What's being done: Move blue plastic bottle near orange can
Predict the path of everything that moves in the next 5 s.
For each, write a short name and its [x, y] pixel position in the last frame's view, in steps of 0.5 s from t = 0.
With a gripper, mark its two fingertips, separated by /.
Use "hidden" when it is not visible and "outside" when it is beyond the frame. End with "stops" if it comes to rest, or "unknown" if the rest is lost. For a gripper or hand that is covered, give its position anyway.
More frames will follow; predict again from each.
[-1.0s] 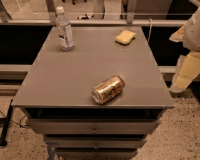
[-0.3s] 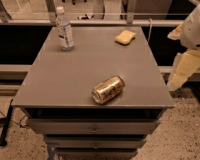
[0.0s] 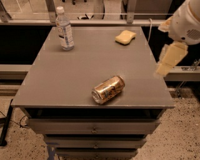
clear plastic bottle with blue label: [65, 30] [65, 30] [65, 30] [65, 30] [65, 30] [65, 30] [65, 30] [65, 30] [65, 30] [66, 28] [68, 26]
robot gripper with yellow fingers: [157, 76]/[159, 28] [132, 55]/[143, 16] [112, 41]/[128, 12] [110, 41]/[127, 13] [99, 40]/[114, 14] [83, 39]/[96, 15] [67, 38]/[78, 17] [60, 37]/[71, 17] [58, 34]/[66, 22] [59, 31]/[64, 24] [61, 29]/[67, 22]

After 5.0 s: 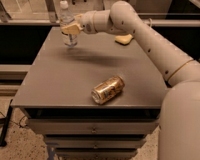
clear plastic bottle with blue label: [68, 26] [82, 29] [84, 30] [89, 31] [97, 34] [105, 41] [109, 49] [111, 52] [113, 55] stops
robot gripper with yellow fingers: [61, 29]/[67, 22] [74, 33]/[80, 26] [77, 33]/[83, 26] [82, 35]/[88, 27] [90, 39]/[96, 30] [99, 47]/[105, 36] [103, 54]/[109, 44] [106, 58]/[112, 47] [108, 61]/[114, 49] [109, 64]/[116, 49] [109, 71]/[119, 47]

